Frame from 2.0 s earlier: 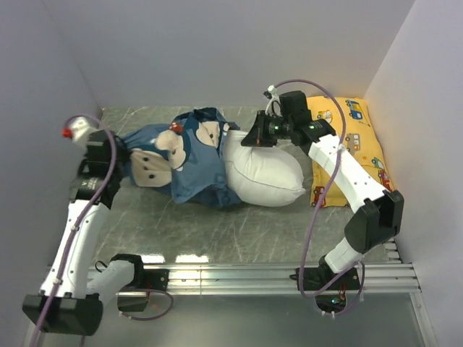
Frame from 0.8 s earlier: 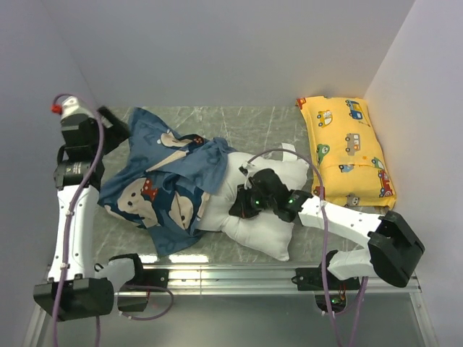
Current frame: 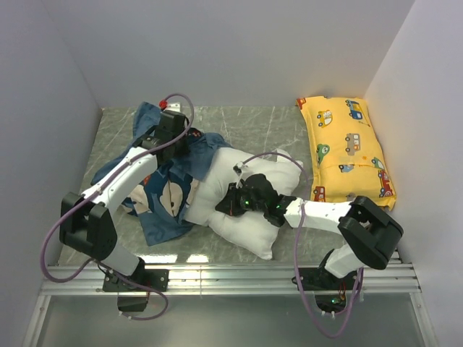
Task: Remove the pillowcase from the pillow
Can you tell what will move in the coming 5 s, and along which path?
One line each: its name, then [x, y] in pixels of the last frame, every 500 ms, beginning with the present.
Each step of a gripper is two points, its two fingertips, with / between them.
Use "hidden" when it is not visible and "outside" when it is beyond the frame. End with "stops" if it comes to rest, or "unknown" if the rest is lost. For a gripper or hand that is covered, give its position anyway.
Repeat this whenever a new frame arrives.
white pillow: [229, 198] [221, 182] [223, 177] [225, 175] [222, 173] [224, 175] [222, 192] [222, 188] [221, 186] [220, 177] [233, 169]
blue cartoon pillowcase: [163, 179] [152, 192] [155, 192] [156, 191] [153, 186] [151, 178] [146, 195] [149, 195] [152, 190] [153, 180] [174, 161]
robot's left gripper: [180, 148]/[185, 148] [131, 143]/[131, 143] [146, 140]/[146, 140] [154, 133]/[154, 133] [162, 135]/[164, 134] [157, 113]/[180, 108] [144, 111]/[170, 105] [164, 142]/[187, 137] [175, 147]/[196, 144] [159, 104]/[184, 99] [143, 111]/[166, 107]
robot's right gripper: [217, 208]/[217, 208] [231, 200]/[231, 200] [235, 192]/[243, 191] [224, 219]/[244, 210] [224, 202]/[224, 201] [218, 153]/[218, 153] [221, 180]/[237, 172] [210, 223]/[228, 203] [215, 217]/[225, 204] [210, 177]/[210, 176] [245, 154]/[246, 154]

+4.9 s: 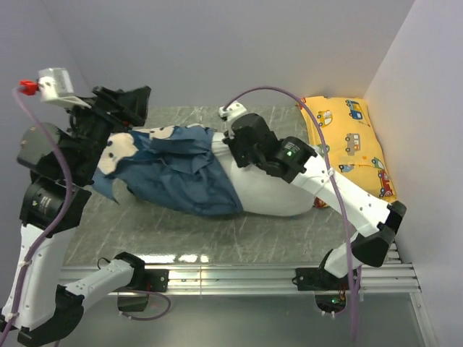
white pillow: [231, 176] [239, 152] [237, 155] [237, 157] [238, 156] [231, 158] [231, 168] [237, 170] [242, 172] [242, 165] [242, 162]
blue cartoon pillowcase: [168, 168] [189, 141] [184, 142] [180, 142] [179, 142] [160, 153] [155, 167] [160, 165] [165, 164] [170, 159] [174, 155]
robot's left gripper: [125, 90]/[150, 85] [167, 161]/[188, 155] [188, 167]/[204, 163] [190, 160]/[190, 160] [192, 158]/[192, 158] [151, 146]/[151, 146] [137, 155]/[137, 155] [156, 151]/[156, 151] [159, 146]/[168, 141] [137, 148]/[160, 137] [140, 170]/[162, 159]
robot's right gripper: [234, 151]/[235, 151] [240, 134]/[241, 134] [227, 134]/[239, 132] [244, 131]/[265, 129] [235, 174]/[256, 170] [248, 160]/[248, 160] [256, 162]/[256, 162] [227, 179]/[248, 169] [219, 184]/[219, 184] [223, 171]/[223, 171] [222, 165]/[222, 165]

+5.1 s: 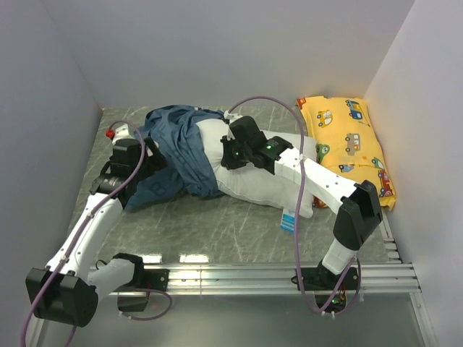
white pillow: [242, 162] [244, 163] [253, 168] [261, 170] [259, 172] [259, 171] [258, 168] [250, 165] [251, 161] [256, 157] [262, 154]
blue cartoon pillowcase: [174, 155] [176, 153] [175, 160] [173, 163] [178, 173] [180, 172] [171, 168] [153, 165] [145, 173] [144, 181] [153, 181]
robot's left gripper: [141, 169]/[163, 159] [150, 162]/[150, 162] [97, 164]/[97, 164] [96, 150]/[96, 150] [134, 138]/[154, 128] [160, 163]/[174, 161] [150, 151]/[150, 151] [117, 147]/[117, 147] [96, 155]/[96, 155] [100, 162]/[100, 162] [107, 166]/[107, 166]
robot's right gripper: [222, 164]/[222, 164] [225, 163]/[225, 163] [245, 157]/[245, 157] [260, 154]/[260, 154] [250, 153]/[250, 153] [247, 150]/[247, 150] [248, 149]/[248, 149] [250, 146]/[250, 146] [270, 141]/[270, 141] [271, 137]/[271, 137] [274, 128]/[274, 128]

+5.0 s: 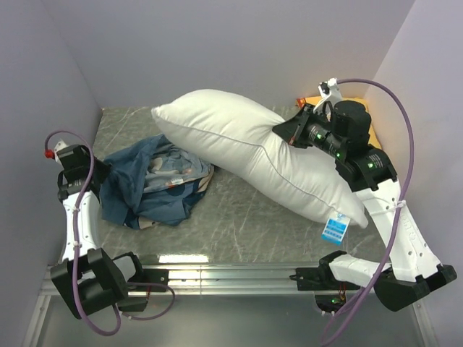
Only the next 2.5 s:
white pillow: [262, 154] [280, 159] [263, 168] [245, 177] stops
robot's left gripper: [108, 166]/[108, 166] [119, 165]/[119, 165] [127, 168]/[128, 166] [131, 160]/[151, 150] [173, 166]/[196, 165] [171, 172]/[193, 171]
robot's right gripper: [275, 127]/[275, 127] [277, 125]/[277, 125] [251, 136]/[251, 136] [229, 135]/[247, 137] [258, 152]/[277, 152] [271, 167]/[292, 168]

